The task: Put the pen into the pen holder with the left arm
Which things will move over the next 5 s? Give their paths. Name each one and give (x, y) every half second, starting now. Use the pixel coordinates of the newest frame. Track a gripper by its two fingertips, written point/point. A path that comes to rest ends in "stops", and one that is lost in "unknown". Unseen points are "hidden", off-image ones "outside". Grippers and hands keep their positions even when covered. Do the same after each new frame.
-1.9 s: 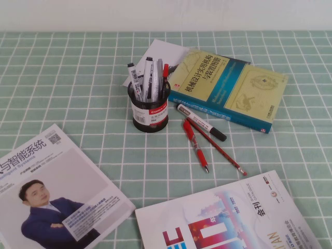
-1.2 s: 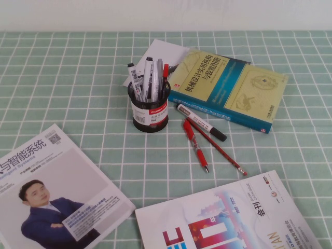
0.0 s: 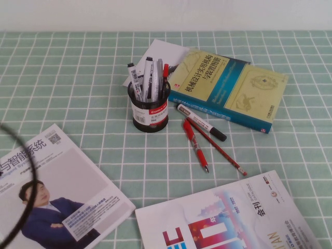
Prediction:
red retractable pen: (196, 145) (196, 145) (196, 145) (196, 145) (196, 145) (196, 145) (196, 145) (202, 130) (211, 110) (192, 77) (139, 43)
white marker with black cap: (202, 122) (202, 122) (202, 122) (202, 122) (202, 122) (202, 122) hidden hidden hidden (213, 119) (213, 119)
red pencil with eraser: (217, 146) (217, 146) (217, 146) (217, 146) (217, 146) (217, 146) (217, 146) (219, 147) (222, 147) stops
robot's left gripper: outside (79, 132)/(79, 132) (194, 155)/(194, 155) (216, 155)/(224, 158) (190, 147)/(213, 147) (188, 147)/(210, 147) (184, 148)/(204, 147) (189, 149)/(192, 149) (202, 128)/(205, 129) (194, 82)/(198, 83) (133, 42)/(136, 42)

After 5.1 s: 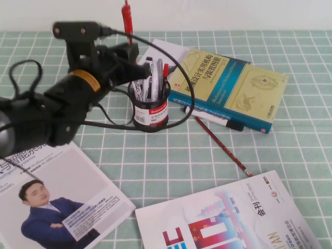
red retractable pen: (131, 42) (142, 65) (142, 66) (142, 68) (141, 67) (149, 86) (150, 87) stops
robot's left gripper: (132, 48)/(135, 49) (141, 70)/(144, 70) (142, 70)/(145, 71) (142, 72)/(145, 73) (138, 70)/(141, 70) (132, 76)/(145, 77) (117, 34)/(117, 34) (41, 89)/(41, 89) (6, 141)/(6, 141) outside outside

